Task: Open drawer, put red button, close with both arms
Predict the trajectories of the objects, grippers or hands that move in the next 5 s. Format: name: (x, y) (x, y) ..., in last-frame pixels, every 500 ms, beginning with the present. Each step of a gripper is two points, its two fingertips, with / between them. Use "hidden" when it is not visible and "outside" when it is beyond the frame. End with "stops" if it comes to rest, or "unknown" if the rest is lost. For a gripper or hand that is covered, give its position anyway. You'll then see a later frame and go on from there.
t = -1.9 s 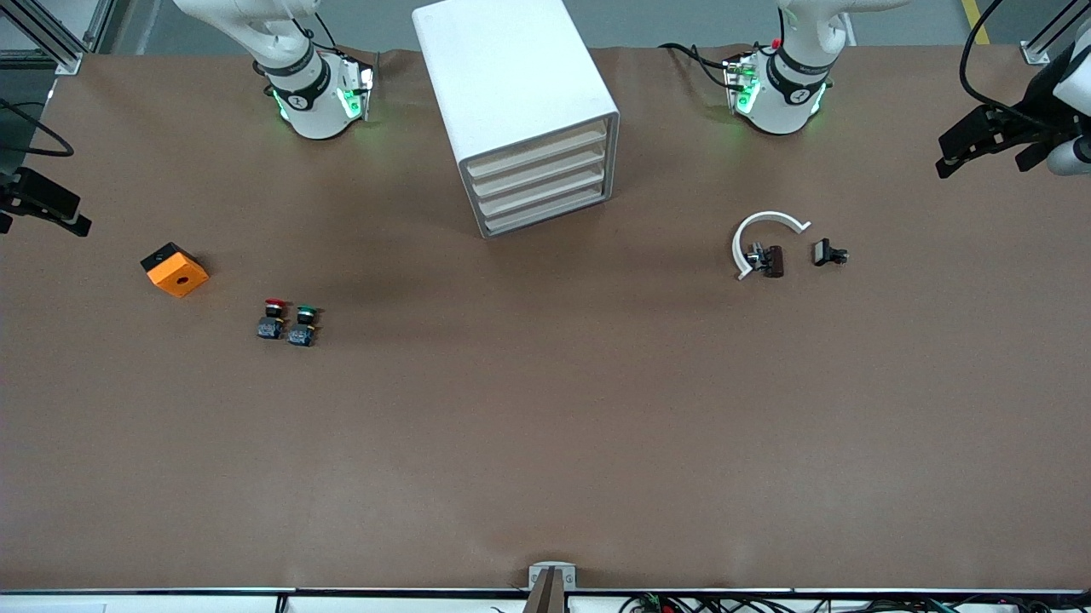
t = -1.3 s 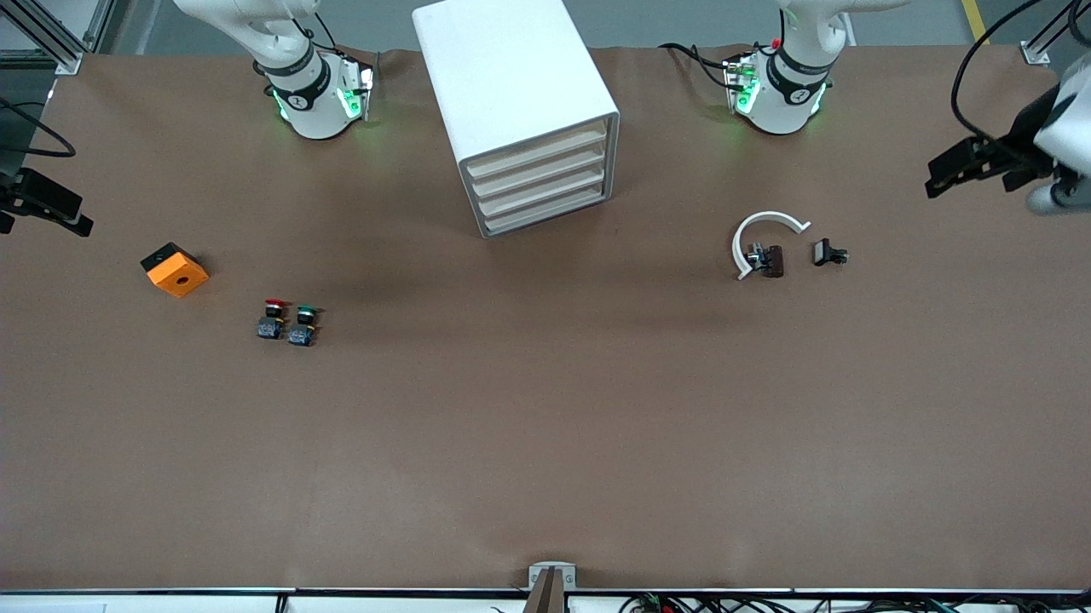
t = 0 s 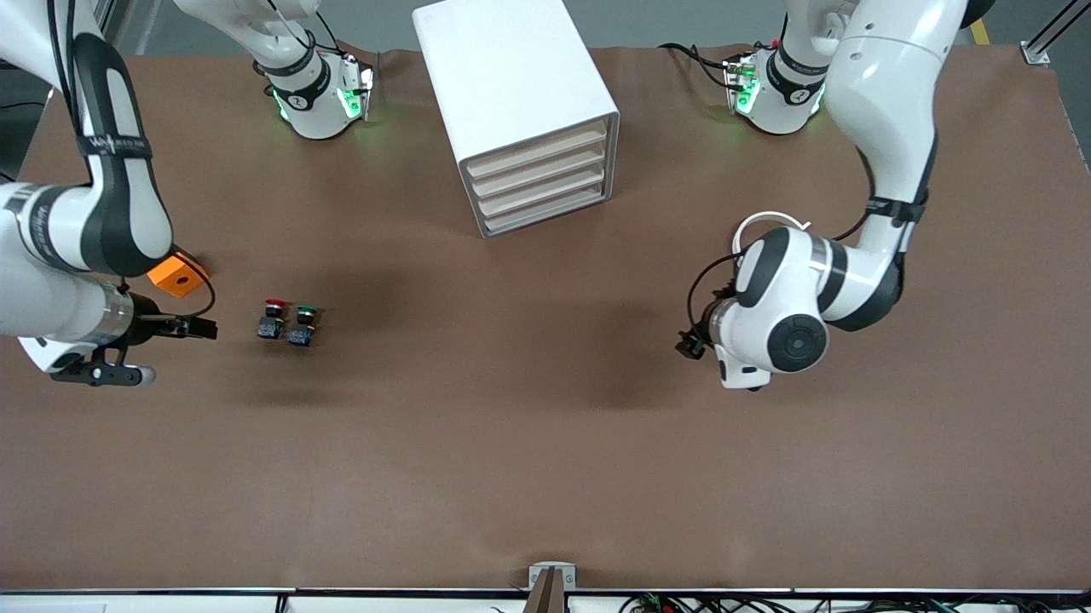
red push button: (273, 318) (273, 318) (273, 318) (273, 318) (273, 318) (273, 318) (269, 315) (248, 290) (327, 259) (408, 227) (497, 208)
white drawer: (520, 97) (520, 97) (520, 97) (520, 97) (520, 97) (520, 97) (520, 97) (520, 97) (529, 125) (539, 154) (549, 182)
robot's left gripper: (683, 334)/(714, 296) (630, 312)/(642, 268) (582, 254)/(587, 212) (566, 226)/(577, 186) (550, 212)/(555, 176) (544, 199)/(545, 171) (538, 180)/(539, 161) (538, 172)/(538, 166) (544, 184)/(544, 178) (558, 213)/(558, 208) (568, 239)/(568, 232)
robot's right gripper: (160, 330)/(211, 333) (190, 343)/(237, 347) (226, 331)/(270, 333) (235, 328)/(278, 330) (248, 323)/(284, 326) (261, 326)/(279, 327) (259, 322)/(277, 324) (240, 296)/(260, 300) (267, 266)/(289, 274) (368, 224)/(388, 238) (481, 212)/(495, 230)

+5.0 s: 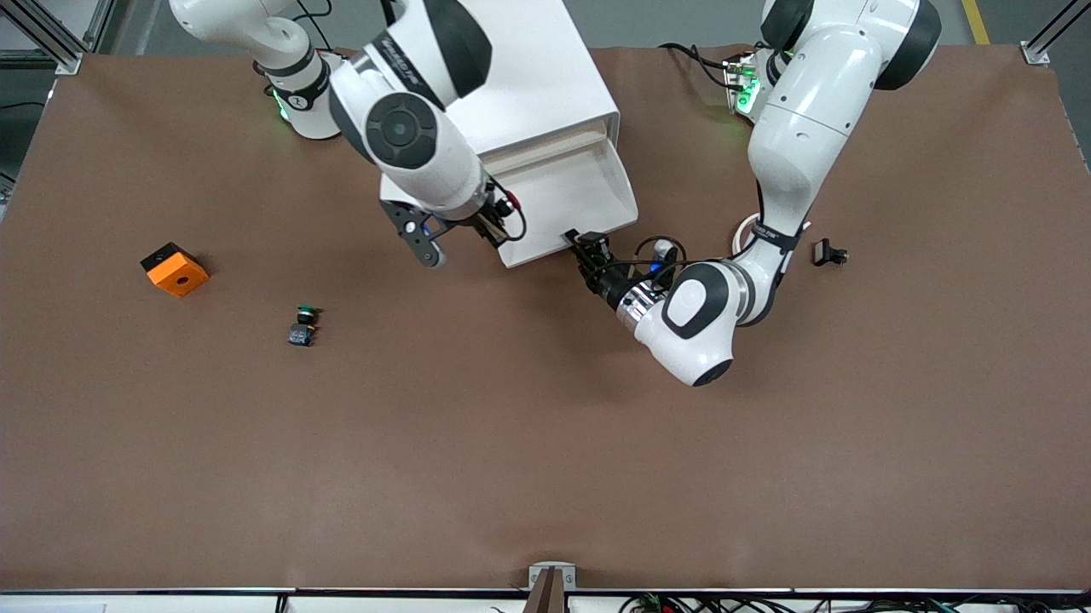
red push button: (499, 208) (532, 210) (552, 211) (552, 213) (552, 213) (552, 213) (552, 213) (551, 210) (536, 178) hidden hidden
white drawer: (549, 182) (549, 182) (549, 182) (549, 182) (549, 182) (549, 182) (549, 182) (547, 179) (535, 142) (525, 113) (520, 97)
robot's left gripper: (568, 239)/(568, 232) (570, 270)/(571, 234) (596, 298)/(605, 254) (644, 321)/(663, 276) (642, 338)/(677, 302) (590, 328)/(631, 304) (572, 293)/(614, 276) (556, 256)/(599, 242) (540, 221)/(582, 209) (528, 198)/(570, 187) (525, 194)/(567, 183)
robot's right gripper: (482, 212)/(496, 230) (527, 217)/(539, 235) (541, 205)/(554, 222) (542, 206)/(554, 223) (537, 197)/(560, 229) (541, 191)/(571, 229) (468, 161)/(514, 193) (320, 166)/(381, 179) (193, 195)/(254, 197) (124, 215)/(186, 217) (88, 213)/(152, 214)

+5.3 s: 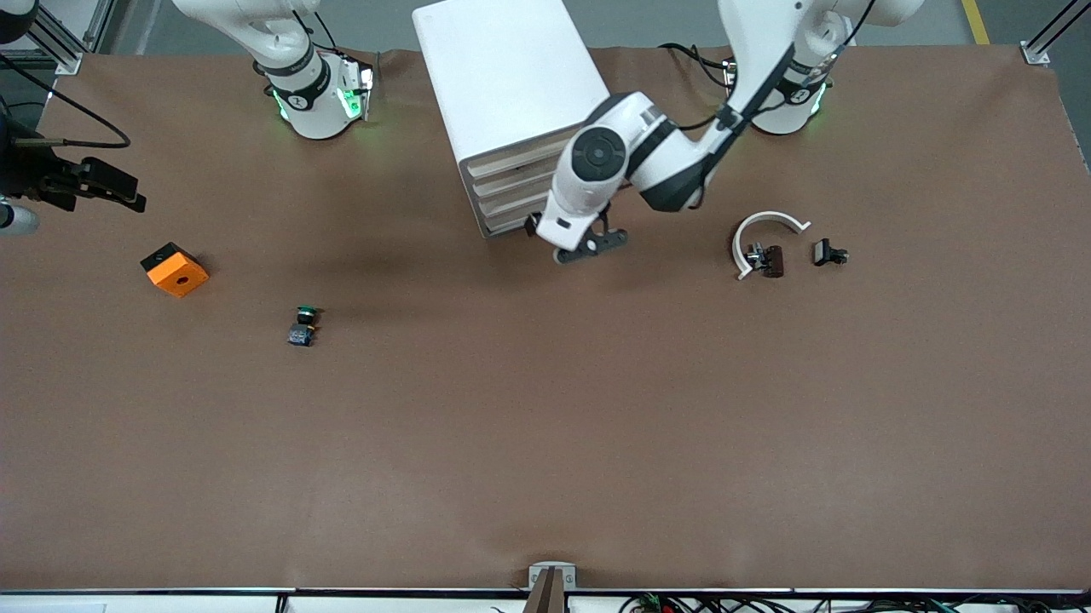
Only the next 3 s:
robot's left gripper: (540, 229)/(582, 216) (624, 312)/(668, 293) (752, 353)/(799, 332) (888, 325)/(943, 305) (958, 256)/(1029, 245) (934, 192)/(1010, 186) (922, 186)/(994, 182)
robot's right gripper: (77, 205)/(142, 206) (47, 187)/(117, 187) (22, 172)/(94, 175) stops

